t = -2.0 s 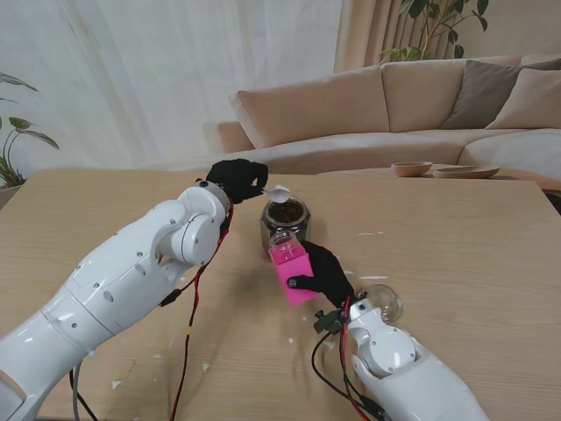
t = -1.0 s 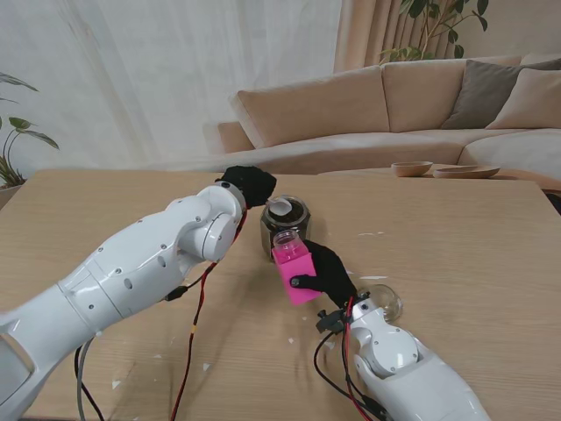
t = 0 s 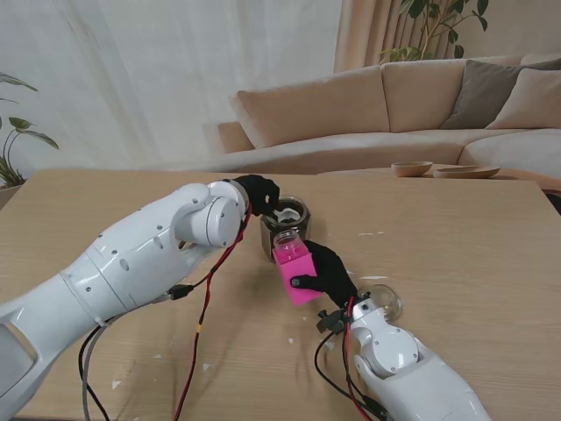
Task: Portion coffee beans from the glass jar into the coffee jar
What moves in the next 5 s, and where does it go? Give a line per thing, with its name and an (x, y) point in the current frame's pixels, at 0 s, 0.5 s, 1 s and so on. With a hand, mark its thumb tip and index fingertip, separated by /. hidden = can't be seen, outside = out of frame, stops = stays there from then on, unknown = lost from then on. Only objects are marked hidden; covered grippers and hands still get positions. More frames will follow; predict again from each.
white plastic scoop: (273, 210) (270, 203) (267, 195) (261, 192) (258, 208) (258, 223) (259, 228) (261, 228) (259, 228) (242, 230) (226, 233)
left hand: (267, 210)/(273, 207) (264, 204)/(268, 200) (261, 198)/(263, 192) (254, 194)/(256, 187) (249, 210)/(252, 203) (249, 225)/(252, 217) (249, 231)/(253, 222) (250, 230)/(254, 222) (248, 230)/(251, 221) (233, 233)/(236, 225) (218, 236)/(220, 228)

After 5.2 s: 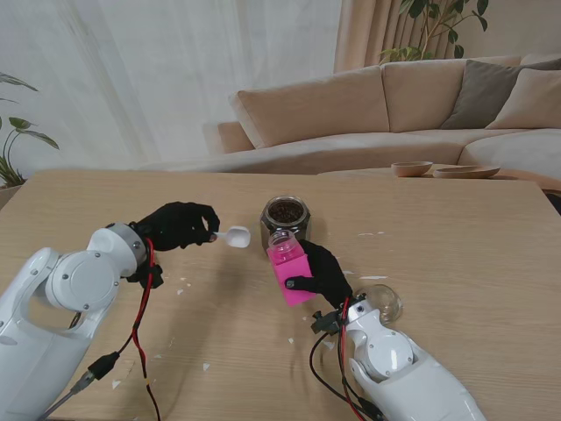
white plastic scoop: (220, 234) (203, 302) (202, 327) (200, 326) (198, 324) (193, 323) stops
left hand: (213, 237)/(215, 230) (199, 303)/(202, 296) (198, 328)/(202, 322) (197, 326)/(203, 318) (197, 323)/(205, 315) (194, 321)/(203, 314) (188, 310)/(198, 292) (160, 273)/(162, 247) (148, 276)/(149, 241) (149, 276)/(146, 245) (148, 275)/(145, 245)

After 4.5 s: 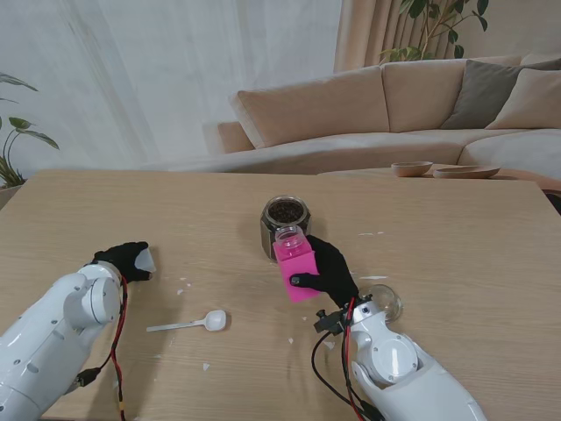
pink square jar: (297, 266) (297, 266) (294, 267) (285, 272) (268, 278) (259, 281) (255, 283) stops
white square lid: (140, 263) (140, 262) (150, 257) (176, 250) (201, 246) (218, 251) (225, 252) (227, 257) (228, 259) stops
left hand: (149, 276)/(146, 245) (148, 275)/(145, 245) (157, 270)/(155, 239) (181, 265)/(185, 233) (202, 265)/(213, 229) (217, 270)/(232, 232) (225, 272)/(239, 232) (228, 278)/(243, 237) (229, 280)/(244, 239) (230, 282)/(245, 241) (228, 284)/(247, 245)
right hand: (292, 280)/(304, 237) (292, 280)/(304, 237) (289, 282)/(301, 238) (278, 288)/(288, 243) (263, 295)/(269, 247) (254, 300)/(256, 251) (250, 303)/(251, 253) stops

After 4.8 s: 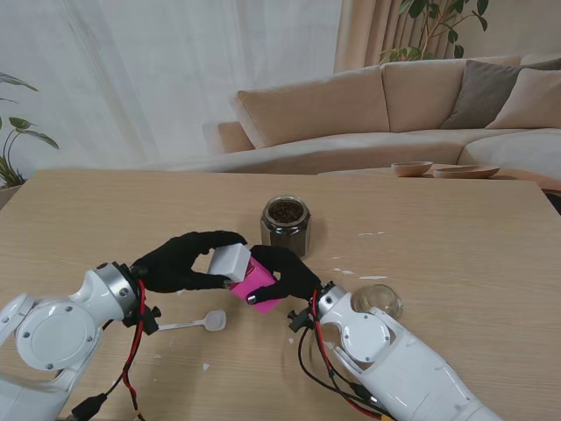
left hand: (230, 283)/(245, 243) (224, 285)/(251, 248) (219, 290)/(252, 244) (223, 283)/(237, 234) (229, 282)/(233, 237) (227, 286)/(241, 242) (223, 291)/(252, 247) (225, 288)/(243, 243) (229, 282)/(231, 238) (227, 287)/(243, 240) (224, 290)/(248, 240)

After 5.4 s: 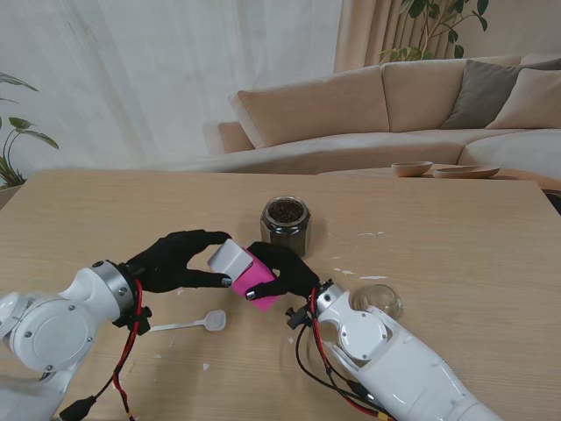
pink square jar: (252, 278) (253, 280) (252, 279) (252, 278) (250, 278) (244, 280) (212, 271) (178, 262) (144, 253) stops
white square lid: (230, 261) (230, 262) (230, 262) (229, 261) (225, 259) (216, 259) (190, 250) (162, 241) (134, 232) stops
left hand: (230, 282)/(230, 238) (224, 283)/(241, 240) (224, 289)/(241, 239) (238, 282)/(248, 239) (235, 282)/(242, 243) (225, 282)/(232, 243) (201, 269)/(203, 233) (176, 255)/(172, 223) (150, 241)/(140, 212) (161, 226)/(150, 197) (181, 237)/(175, 206)
right hand: (246, 296)/(246, 247) (247, 297)/(248, 249) (247, 296)/(248, 248) (246, 296)/(247, 248) (245, 290)/(243, 248) (251, 273)/(235, 229) (262, 269)/(248, 227) (274, 264)/(262, 226) (286, 260)/(275, 225) (286, 260)/(280, 221) (303, 261)/(299, 219)

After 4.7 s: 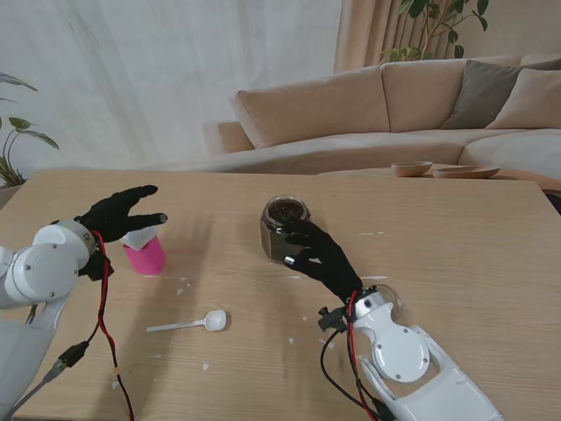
round glass lid: (380, 303) (380, 303) (380, 303) (380, 303) (380, 303) (377, 303) (379, 301) (382, 300) (383, 291) (369, 257) (339, 212)
left hand: (166, 218)/(156, 189) (195, 254)/(191, 220) (202, 279)/(198, 246) (209, 300)/(210, 266) (211, 307)/(213, 272) (210, 307)/(213, 272) (208, 305)/(210, 270) (207, 305)/(210, 270) (209, 306)/(212, 271) stops
right hand: (286, 261)/(282, 218) (318, 261)/(314, 220) (351, 283)/(343, 250) (369, 307)/(359, 277) (371, 313)/(359, 282) (372, 313)/(358, 289) (375, 311)/(361, 292) (380, 310)/(364, 291) (382, 301)/(366, 282) (369, 267)/(351, 248) (340, 222)/(322, 204)

